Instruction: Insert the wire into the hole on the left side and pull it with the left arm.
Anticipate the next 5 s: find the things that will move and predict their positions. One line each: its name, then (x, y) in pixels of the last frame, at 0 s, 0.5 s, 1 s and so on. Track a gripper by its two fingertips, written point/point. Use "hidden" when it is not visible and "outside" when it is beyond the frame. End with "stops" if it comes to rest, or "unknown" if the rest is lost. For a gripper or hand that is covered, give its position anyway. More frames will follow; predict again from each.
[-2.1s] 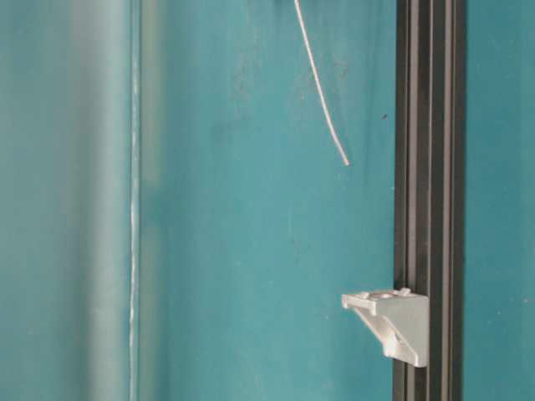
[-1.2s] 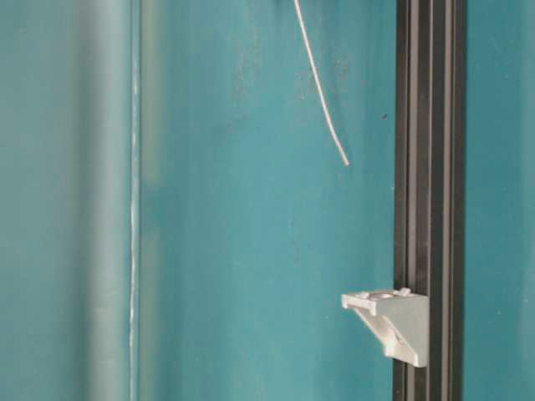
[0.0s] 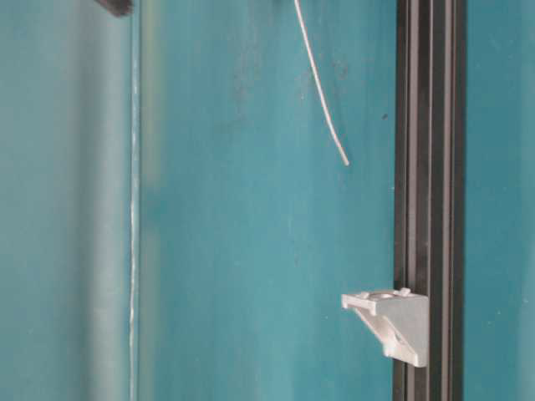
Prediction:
white wire: (318, 84) (318, 84) (318, 84) (318, 84) (318, 84) (318, 84) (290, 98) (250, 108) (191, 93) (168, 84) (245, 85)
right gripper: (125, 12)/(157, 0) (201, 46)/(232, 24) (247, 61)/(283, 41) (268, 66)/(307, 48) (279, 79)/(318, 64) (285, 78)/(319, 66) (273, 77)/(288, 72) (240, 80)/(249, 76) (181, 58)/(189, 54) (161, 37)/(170, 34) (240, 22)/(251, 19)

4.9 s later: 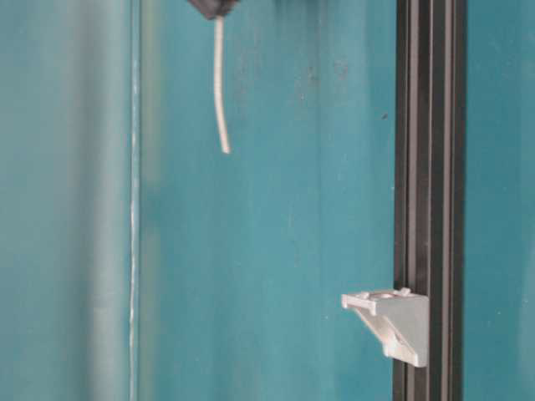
white wire: (217, 79) (349, 105) (361, 118) (374, 131) (387, 144) (376, 156) (376, 167) (381, 184) (383, 196) (382, 224) (382, 253)
right gripper: (211, 18)/(222, 14) (344, 39)/(357, 37) (357, 58)/(371, 55) (371, 76)/(385, 74) (385, 94)/(400, 92) (375, 107)/(390, 105) (375, 119)/(390, 116) (380, 136)/(394, 134) (381, 148)/(395, 146) (380, 177)/(394, 175) (379, 206)/(393, 204)
left gripper: outside (292, 388)/(330, 399) (317, 382)/(357, 399) (341, 377)/(383, 399) (366, 372)/(410, 399) (365, 370)/(410, 399) (365, 369)/(409, 399) (364, 367)/(409, 399) stops

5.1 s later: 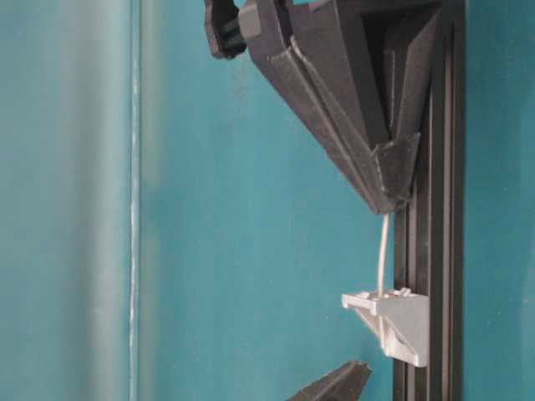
white wire: (382, 259) (383, 293) (382, 313) (381, 315) (381, 315) (380, 315) (381, 315) (381, 315) (413, 248) (433, 215) (431, 223)
right gripper: (379, 211)/(393, 210) (380, 247)/(393, 246) (382, 274)/(394, 273) (382, 278)/(395, 278) (382, 279)/(395, 279) (382, 279)/(395, 279) (382, 278)/(395, 279) (382, 277)/(395, 278) (349, 241)/(422, 249) (342, 226)/(429, 229) (338, 224)/(425, 226)
left gripper: (362, 365)/(407, 399) (360, 362)/(405, 399) (358, 357)/(403, 399) (360, 360)/(400, 399) (366, 371)/(395, 395) (372, 382)/(390, 392) (376, 385)/(394, 392) (380, 387)/(400, 394) outside outside outside

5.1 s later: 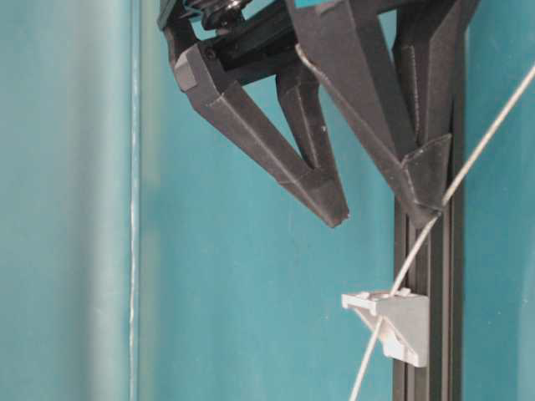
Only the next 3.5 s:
right gripper: (338, 223)/(425, 226) (338, 223)/(425, 225) (319, 222)/(402, 223) (272, 217)/(345, 217) (242, 213)/(310, 213) (242, 211)/(309, 211) (247, 209)/(313, 210) (247, 209)/(313, 210)

